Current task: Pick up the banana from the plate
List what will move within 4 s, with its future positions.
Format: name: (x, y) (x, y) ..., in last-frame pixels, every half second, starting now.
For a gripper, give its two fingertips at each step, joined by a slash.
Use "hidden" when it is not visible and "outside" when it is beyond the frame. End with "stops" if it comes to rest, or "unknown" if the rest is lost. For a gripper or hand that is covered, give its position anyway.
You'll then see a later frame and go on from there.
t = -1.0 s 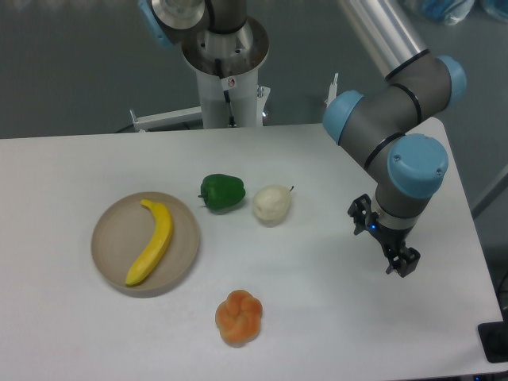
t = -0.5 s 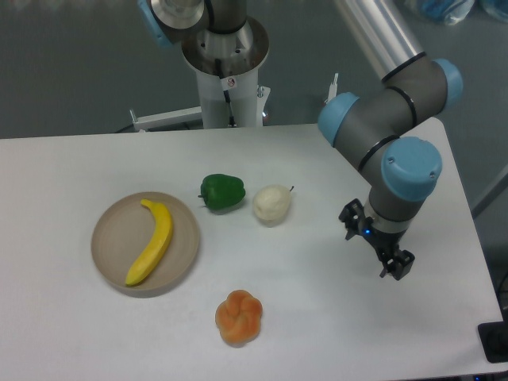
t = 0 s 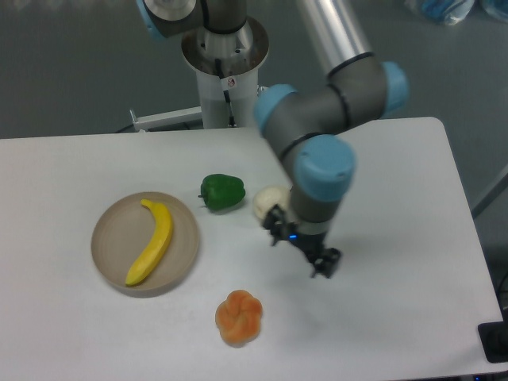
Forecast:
yellow banana: (156, 242) (156, 242) (156, 242) (156, 244) (164, 248) (221, 252) (310, 243) (361, 242) (374, 248)
gripper: (310, 273)/(272, 244) (218, 259)/(181, 237) (177, 257)/(140, 239) (166, 254)/(147, 246) (157, 252)/(157, 252) (224, 257)/(224, 257) (320, 246)/(320, 246) (364, 244)/(364, 244) (372, 253)/(372, 253)

